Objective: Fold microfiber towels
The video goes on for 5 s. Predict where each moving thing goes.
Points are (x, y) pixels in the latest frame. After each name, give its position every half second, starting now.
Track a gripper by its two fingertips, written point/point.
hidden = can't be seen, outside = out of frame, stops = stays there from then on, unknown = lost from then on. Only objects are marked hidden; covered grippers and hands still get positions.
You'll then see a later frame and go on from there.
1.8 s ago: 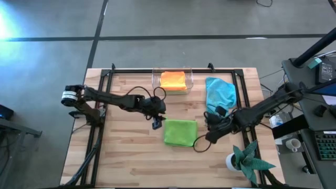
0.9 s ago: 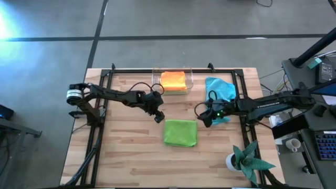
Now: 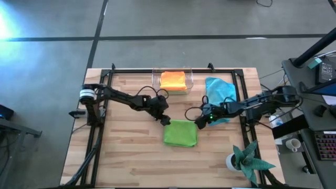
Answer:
green microfiber towel: (180, 133) (180, 133) (180, 134) (179, 134) (179, 134) (179, 135) (179, 131) (177, 116) (174, 94) (173, 87) (173, 81)
robot's left gripper: (166, 120)/(170, 124) (168, 120)/(171, 123) (172, 120)/(173, 121) (173, 122)/(173, 122) (169, 121)/(172, 124) (169, 126)/(170, 128) (170, 125)/(171, 125) (169, 109)/(169, 109) (166, 90)/(166, 91) (165, 80)/(166, 80) (166, 74)/(166, 74)
robot's right gripper: (195, 123)/(198, 121) (193, 126)/(195, 124) (191, 126)/(192, 125) (191, 125)/(191, 125) (191, 125)/(191, 125) (191, 125)/(191, 125) (191, 124)/(191, 124) (188, 108)/(188, 108) (184, 85)/(184, 84) (182, 77)/(182, 77) (183, 73)/(183, 73)

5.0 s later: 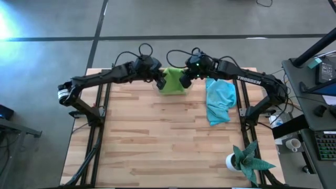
green microfiber towel: (173, 81) (172, 73) (172, 62) (171, 53) (172, 51) (173, 58) (173, 66) (173, 72) (173, 77) stops
robot's left gripper: (166, 74)/(166, 74) (164, 70)/(164, 70) (160, 57)/(160, 57) (160, 46)/(160, 46) (162, 44)/(162, 44) (163, 50)/(163, 51) (161, 60)/(161, 61) (161, 72)/(161, 72) (161, 80)/(161, 80) stops
robot's right gripper: (183, 73)/(183, 73) (183, 72)/(183, 72) (183, 59)/(183, 59) (182, 49)/(182, 49) (180, 48)/(180, 48) (183, 57)/(183, 57) (185, 66)/(185, 66) (186, 77)/(186, 77) (188, 82)/(188, 82) (188, 86)/(188, 85) (187, 85)/(187, 85)

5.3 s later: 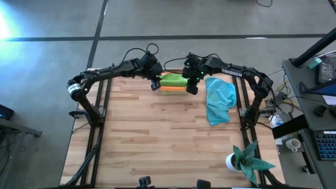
blue microfiber towel: (219, 100) (219, 100) (219, 100) (219, 100) (219, 100) (219, 100) (219, 100) (219, 100) (218, 100) (214, 102) (204, 112)
robot's left gripper: (160, 75)/(162, 79) (159, 73)/(161, 77) (158, 73)/(159, 77) (153, 77)/(154, 81) (153, 76)/(154, 81) (153, 76)/(154, 80) (153, 76)/(155, 80) (153, 76)/(155, 80) (153, 76)/(155, 80) (154, 76)/(155, 80) (149, 76)/(151, 81)
robot's right gripper: (187, 85)/(187, 85) (188, 87)/(188, 86) (187, 86)/(188, 83) (198, 93)/(200, 90) (205, 109)/(208, 106) (206, 116)/(209, 114) (206, 121)/(209, 119) (207, 121)/(210, 120) (210, 119)/(210, 119) (196, 122)/(196, 122) (191, 131)/(191, 131)

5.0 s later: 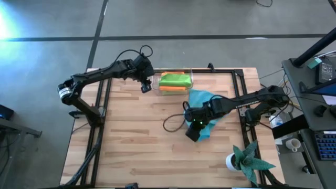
blue microfiber towel: (204, 112) (200, 121) (198, 129) (196, 136) (194, 142) (192, 140) (188, 139) (182, 144) (181, 147) (180, 146) (178, 144)
robot's left gripper: (149, 76)/(151, 81) (154, 93)/(155, 100) (168, 105)/(166, 113) (168, 111)/(165, 119) (173, 122)/(170, 130) (177, 127)/(174, 136) (177, 129)/(173, 138) (177, 130)/(174, 137) (170, 134)/(169, 136) (165, 134)/(165, 134) (158, 127)/(158, 127)
robot's right gripper: (191, 131)/(191, 131) (196, 147)/(196, 147) (199, 157)/(199, 157) (195, 160)/(195, 160) (188, 151)/(188, 151) (183, 143)/(183, 143) (180, 137)/(180, 137) (179, 138)/(179, 138) (186, 147)/(186, 147) (190, 152)/(190, 152) (196, 153)/(196, 153)

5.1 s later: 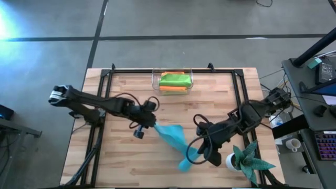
blue microfiber towel: (177, 144) (172, 145) (167, 146) (164, 150) (160, 161) (162, 159) (163, 146) (159, 134) (157, 135) (157, 139) (157, 140)
robot's left gripper: (156, 124)/(156, 124) (142, 117)/(142, 117) (133, 129)/(133, 129) (129, 140)/(129, 140) (125, 157)/(125, 157) (133, 153)/(133, 153) (142, 125)/(142, 125) (139, 111)/(139, 111) (135, 120)/(135, 120) (128, 129)/(128, 129) (130, 137)/(130, 137)
robot's right gripper: (199, 153)/(199, 153) (205, 151)/(205, 151) (204, 151)/(204, 151) (205, 157)/(205, 157) (210, 171)/(210, 171) (205, 149)/(205, 149) (192, 134)/(192, 134) (192, 120)/(192, 120) (189, 129)/(189, 129) (188, 144)/(188, 144) (188, 146)/(188, 146)

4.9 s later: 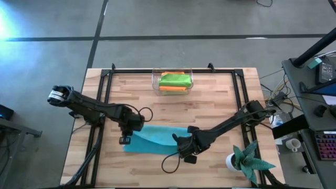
blue microfiber towel: (157, 140) (157, 141) (157, 142) (156, 142) (156, 142) (156, 142) (156, 141) (156, 141) (164, 134) (171, 127) (171, 127)
robot's left gripper: (131, 135)/(131, 135) (128, 141)/(128, 141) (129, 141)/(128, 141) (129, 141)/(129, 144) (135, 137)/(135, 141) (138, 130)/(138, 134) (137, 114)/(138, 118) (138, 105)/(138, 109) (138, 103)/(139, 107) stops
robot's right gripper: (187, 145)/(187, 145) (187, 150)/(187, 150) (188, 152)/(188, 152) (188, 154)/(188, 150) (196, 145)/(197, 142) (181, 142)/(181, 142) (183, 141)/(183, 141) (184, 136)/(184, 136) (190, 121)/(190, 121) (191, 111)/(191, 111) (167, 126)/(167, 126)

